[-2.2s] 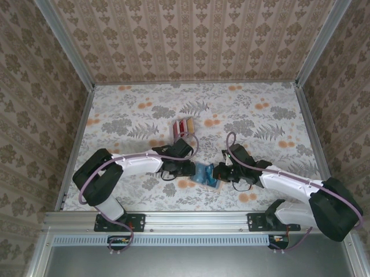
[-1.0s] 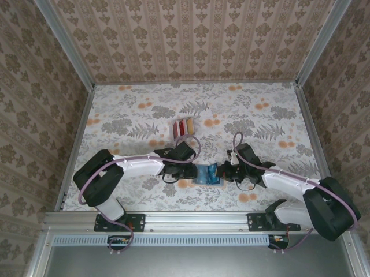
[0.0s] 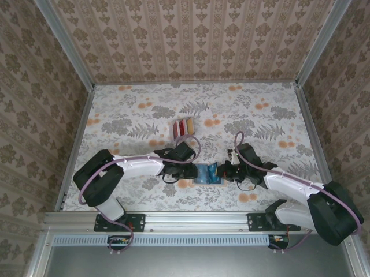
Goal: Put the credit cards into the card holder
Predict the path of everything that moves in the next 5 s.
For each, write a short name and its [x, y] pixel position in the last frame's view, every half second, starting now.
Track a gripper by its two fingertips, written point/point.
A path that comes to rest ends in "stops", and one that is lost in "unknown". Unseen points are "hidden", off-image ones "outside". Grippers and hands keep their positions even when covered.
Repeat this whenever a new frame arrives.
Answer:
blue credit card: [213, 172] [213, 172] [211, 171] [210, 171] [207, 171] [203, 171] stops
robot's right gripper: [215, 174]/[216, 174] [215, 172]/[216, 172] [213, 173]/[214, 174] [213, 173]/[214, 173] [211, 173]/[212, 173] [204, 175]/[205, 175] [200, 174]/[203, 174] [210, 172]/[216, 172] [227, 173]/[235, 173] [228, 178]/[234, 178] [229, 175]/[230, 175]

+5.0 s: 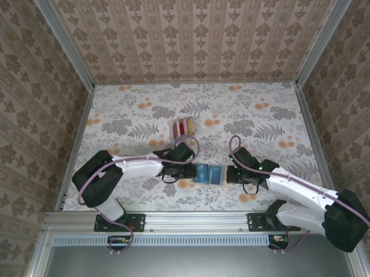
tan card holder wallet: [209, 174] [205, 173] [202, 173] [201, 173] [203, 173] [204, 172] [204, 172] [204, 173] [201, 172] stops
robot's left gripper: [188, 174]/[193, 174] [188, 174]/[194, 174] [188, 174]/[194, 174] [180, 175]/[186, 175] [168, 173]/[174, 171] [173, 162]/[179, 160] [203, 156]/[209, 157] [201, 167]/[206, 168] [197, 168]/[197, 168] [197, 168]/[197, 168] [192, 167]/[192, 167]
robot's right gripper: [229, 175]/[230, 175] [216, 168]/[217, 168] [199, 166]/[200, 166] [190, 166]/[191, 166] [182, 167]/[189, 167] [201, 154]/[209, 155] [220, 169]/[229, 171] [221, 170]/[229, 172] [211, 172]/[220, 175] [201, 170]/[209, 173] [197, 168]/[199, 169]

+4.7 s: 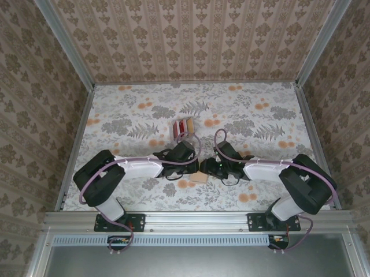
tan card holder wallet: [200, 172] [203, 168] hidden [223, 163] [220, 166] stops
robot's left gripper: [196, 168]/[196, 168] [189, 169]/[190, 168] [178, 172]/[181, 171] [173, 173]/[175, 172] [173, 173]/[175, 173] [189, 166]/[192, 165] [202, 164]/[205, 164] stops
robot's right gripper: [200, 170]/[208, 173] [200, 168]/[202, 168] [234, 152]/[237, 152] [223, 162]/[229, 159] [206, 159]/[216, 157] [231, 160]/[239, 161] [231, 159]/[236, 160] [231, 160]/[234, 161] [231, 159]/[234, 159] [231, 160]/[233, 160] [229, 159]/[229, 159]

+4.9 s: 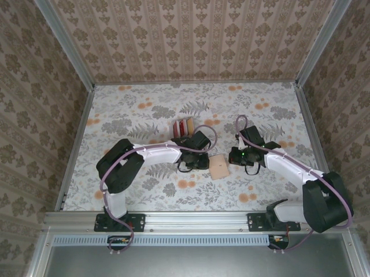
robot's right gripper: [230, 159]/[230, 159] [225, 162]/[225, 162] [220, 167]/[220, 167] [220, 166]/[221, 166] [220, 166]/[221, 166] [218, 165]/[218, 165] [220, 164]/[221, 164] [221, 167]/[221, 167] [220, 167]/[220, 167] [217, 166]/[218, 166] [216, 166]/[217, 166]

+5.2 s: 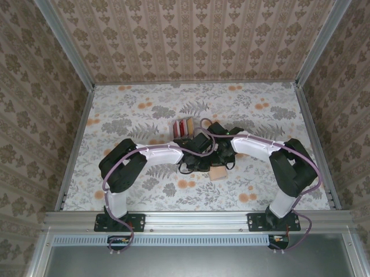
robot's left gripper: [204, 169]/[207, 169] [204, 169]/[207, 169] [204, 169]/[206, 169] [203, 169]/[206, 169] [203, 169]/[206, 169] [197, 165]/[200, 165] [157, 140]/[164, 138] [107, 141]/[127, 131] [101, 138]/[122, 131] [99, 140]/[120, 135] [113, 130]/[133, 130]
robot's right gripper: [216, 166]/[216, 166] [218, 164]/[219, 164] [221, 163]/[222, 163] [223, 164]/[223, 164] [220, 161]/[223, 162] [222, 155]/[230, 157] [243, 137]/[260, 137] [261, 130]/[283, 135] [268, 131]/[288, 138] [262, 129]/[283, 132] [260, 129]/[279, 130]

